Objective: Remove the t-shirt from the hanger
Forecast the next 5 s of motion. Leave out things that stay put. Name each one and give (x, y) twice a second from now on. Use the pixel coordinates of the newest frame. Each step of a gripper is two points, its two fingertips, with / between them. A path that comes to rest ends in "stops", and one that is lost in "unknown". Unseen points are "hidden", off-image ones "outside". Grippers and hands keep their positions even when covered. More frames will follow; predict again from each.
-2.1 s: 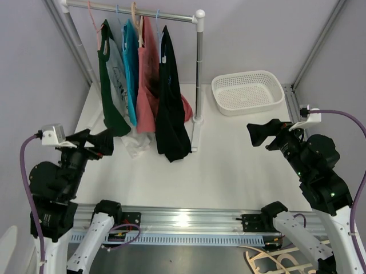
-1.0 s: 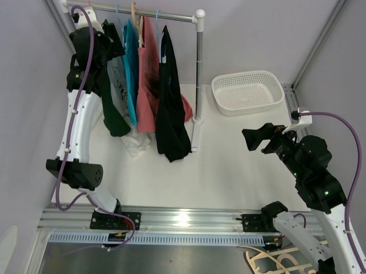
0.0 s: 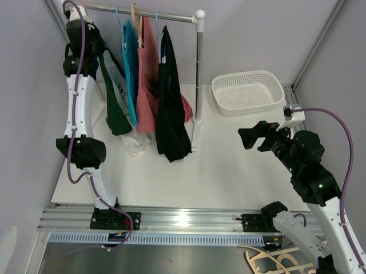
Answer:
green and white t-shirt: (119, 96) (117, 91) (112, 104) (122, 134) (131, 148) (132, 151) (132, 150) (136, 152) (143, 154) (140, 149) (158, 141)
pink wire hanger: (96, 40) (90, 31) (80, 50) (93, 83) hidden hidden hidden hidden (104, 103) (98, 124) (95, 129)
robot's left gripper: (99, 42)/(99, 42) (93, 29)/(93, 29) (87, 49)/(87, 49) (105, 97)/(105, 97) (102, 114)/(102, 114) (101, 118)/(101, 118) (101, 110)/(101, 110) (93, 104)/(93, 104) (95, 91)/(95, 91) (116, 114)/(116, 114) (100, 124)/(100, 124)
robot's right gripper: (239, 129)/(259, 127) (237, 130)/(256, 129) (230, 132)/(247, 128) (194, 157)/(205, 141) (155, 172)/(167, 154) (136, 170)/(146, 152) (137, 165)/(138, 163) (156, 161)/(156, 161) (181, 172)/(181, 172) (152, 151)/(152, 151) (182, 149)/(182, 149)

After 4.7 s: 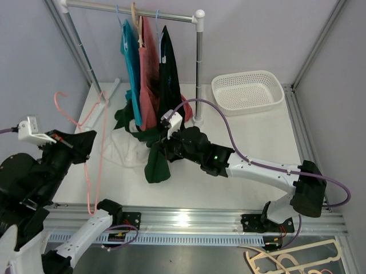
green and white t-shirt: (137, 144) (176, 138) (218, 118) (241, 78) (243, 91) (244, 103) (242, 108) stops
pink wire hanger: (90, 143) (98, 116) (94, 89) (87, 77) (84, 70) (83, 64) (82, 54) (86, 44) (96, 45) (98, 47) (100, 47)
black t-shirt: (172, 103) (174, 97) (175, 96) (176, 101) stops
robot's left gripper: (96, 130)/(96, 130) (107, 110)/(107, 110) (98, 76)/(98, 76) (92, 70)/(92, 70) (89, 59)/(89, 59) (89, 58)/(89, 58) (86, 44)/(86, 44) (91, 25)/(91, 25) (96, 30)/(98, 29) (92, 33)/(99, 31) (66, 33)/(86, 25)
robot's right gripper: (153, 144)/(153, 144) (216, 123)/(216, 123) (251, 50)/(251, 50) outside outside (244, 60)/(244, 60) (237, 86)/(248, 91) (234, 98)/(248, 104) (239, 89)/(254, 95) (245, 113)/(261, 120) (245, 119)/(261, 127)

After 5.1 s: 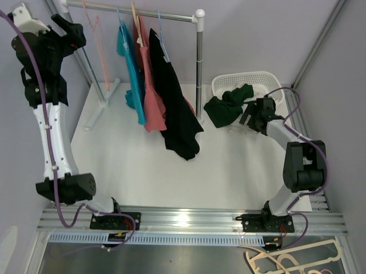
green and white t-shirt: (240, 109) (238, 109) (236, 108) (234, 90) (234, 94) stops
teal t-shirt: (133, 73) (133, 73) (133, 73) (133, 73) (133, 73) (133, 73) (133, 73) (133, 73) (133, 73) (131, 70) (126, 74)
light blue wire hanger: (126, 41) (126, 41) (126, 41) (126, 41) (126, 41) (126, 41) (126, 41) (126, 41) (126, 41) (123, 39) (114, 38)
robot's left gripper: (60, 36)/(81, 26) (61, 45)/(83, 35) (66, 48)/(89, 39) (100, 62)/(124, 58) (114, 65)/(136, 62) (110, 45)/(133, 41) (115, 31)/(133, 28) (117, 31)/(129, 29) (118, 37)/(132, 35) (120, 31)/(120, 31) (115, 26)/(115, 26)
robot's right gripper: (243, 122)/(259, 129) (243, 128)/(255, 134) (246, 128)/(246, 128) (241, 67)/(241, 67) (256, 70)/(257, 71) (246, 88)/(260, 96) (248, 93)/(264, 101) (255, 79)/(272, 88) (259, 74)/(276, 83) (260, 75)/(277, 84) (246, 88)/(263, 94)

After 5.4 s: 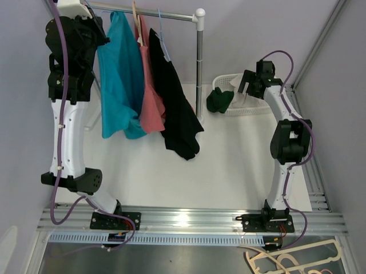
green and white t-shirt: (234, 95) (234, 97) (232, 110) (231, 119) (230, 123) stops
teal t-shirt: (121, 79) (119, 85) (118, 90) (122, 103) (125, 112) (129, 122) (134, 130) (136, 135) (138, 139) (141, 144) (147, 149)
light blue wire hanger: (106, 37) (104, 42) (101, 45) (106, 63) (107, 76) (109, 92) hidden hidden hidden hidden (119, 105)
white perforated basket: (248, 94) (250, 95) (247, 106) (245, 116) (245, 119) stops
robot's left gripper: (100, 18)/(100, 18) (98, 22)/(98, 22) (93, 28)/(93, 28) (109, 58)/(109, 58) (101, 60)/(101, 60) (109, 82)/(109, 82) (105, 93)/(105, 93) (105, 94)/(105, 94) (108, 100)/(108, 100) (114, 98)/(114, 98) (108, 85)/(108, 85)
robot's right gripper: (241, 92)/(258, 97) (240, 103)/(257, 106) (237, 119)/(255, 120) (235, 135)/(254, 134) (235, 97)/(255, 99) (213, 100)/(235, 96) (170, 170)/(184, 154) (152, 174)/(165, 155) (146, 162)/(146, 161) (160, 167)/(160, 167) (176, 175)/(176, 175)

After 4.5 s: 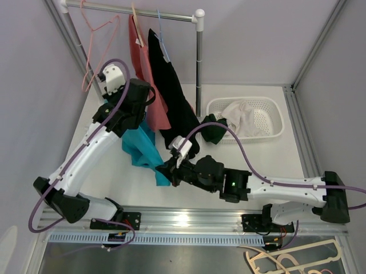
teal t-shirt: (140, 144) (147, 149) (148, 150) (148, 150) (150, 148) (139, 135) (142, 142) (161, 134) (213, 102) (239, 79) (244, 101)
light blue wire hanger: hidden (119, 105) (118, 105) (119, 108) (114, 106) (114, 118) (112, 146) (107, 150) (111, 141) (114, 129) (115, 109)
robot's left gripper: (113, 99)/(113, 99) (109, 86)/(109, 86) (106, 85)/(106, 85) (103, 86)/(103, 86) (94, 84)/(94, 84) (109, 89)/(109, 89) (115, 126)/(115, 126) (104, 130)/(104, 130) (109, 122)/(109, 122) (111, 108)/(111, 108) (110, 89)/(110, 89)
robot's right gripper: (156, 166)/(156, 166) (176, 174)/(176, 174) (176, 174)/(176, 174) (183, 173)/(183, 173) (182, 174)/(182, 174) (164, 160)/(164, 160) (153, 132)/(153, 132) (182, 112)/(182, 112) (232, 23)/(232, 23) outside (271, 35)/(271, 35)

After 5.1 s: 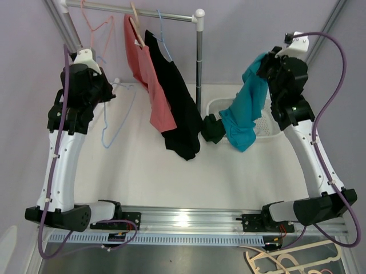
teal t-shirt: (245, 107) (241, 123) (242, 126) (244, 128) (246, 132) (246, 129) stops
light blue wire hanger: (116, 104) (116, 91) (113, 83) (113, 56) (113, 48) (116, 48) (118, 48) (122, 47) hidden (120, 47) (120, 47)
robot's left gripper: (111, 87)/(111, 87) (115, 73)/(115, 73) (113, 65)/(113, 65) (108, 44)/(108, 44) (110, 29)/(110, 29) (111, 34)/(119, 34) (91, 39)/(114, 35) (100, 29)/(123, 23) (128, 28)/(150, 25) (139, 26)/(146, 26) (139, 20)/(139, 20)
robot's right gripper: (264, 55)/(264, 55) (242, 108)/(242, 108) (239, 120)/(239, 120) (242, 121)/(242, 121) (239, 119)/(249, 123) (250, 104)/(261, 109) (252, 102)/(264, 106) (250, 105)/(262, 110) (250, 106)/(262, 111) (255, 99)/(269, 105) (254, 100)/(267, 105)

